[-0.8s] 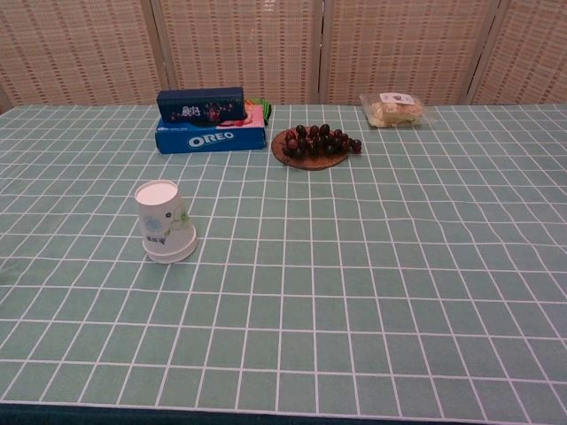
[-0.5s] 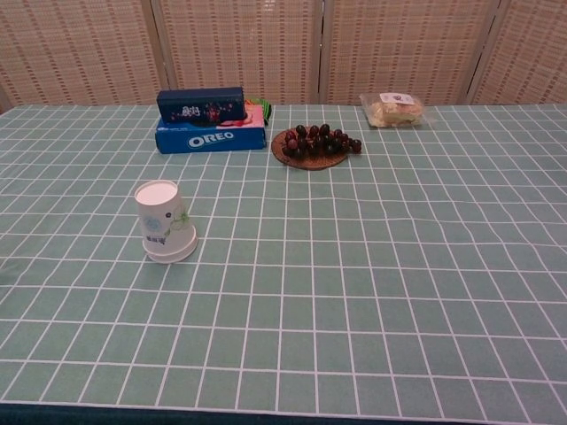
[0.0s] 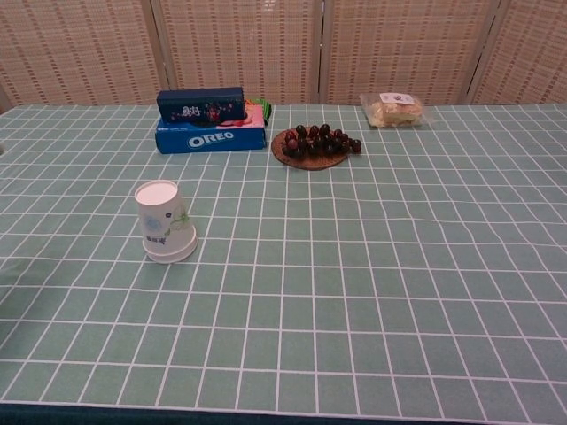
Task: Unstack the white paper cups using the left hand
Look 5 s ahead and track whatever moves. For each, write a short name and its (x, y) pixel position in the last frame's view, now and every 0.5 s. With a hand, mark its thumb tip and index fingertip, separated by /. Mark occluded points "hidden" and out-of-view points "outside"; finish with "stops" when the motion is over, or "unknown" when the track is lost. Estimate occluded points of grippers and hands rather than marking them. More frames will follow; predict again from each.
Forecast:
white printed paper cup: (165, 219) (165, 219) (165, 219) (165, 219) (165, 219) (165, 219) (165, 219) (165, 217) (160, 200) (150, 178) (118, 149)
five-fingered robot hand: outside (60, 208)/(116, 143) (120, 208)/(167, 158) (128, 212)/(170, 170) (136, 214)/(175, 177) (136, 212)/(169, 182) (136, 211)/(166, 183) (139, 209)/(166, 182) (133, 191)/(161, 163) (121, 168)/(150, 139) (85, 138)/(115, 104)

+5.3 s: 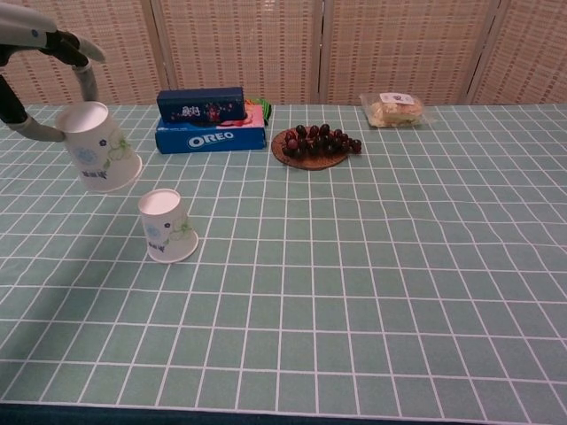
white printed paper cup: (97, 146) (77, 166) (76, 193) (69, 207) (67, 218) (69, 226) stops
five-fingered robot hand: (64, 136)/(92, 103) (44, 158)/(71, 126) (43, 187)/(68, 156) (38, 202)/(61, 171) (35, 214)/(57, 183) (40, 221)/(61, 191) (45, 220)/(70, 189) (46, 209)/(79, 157) outside outside outside

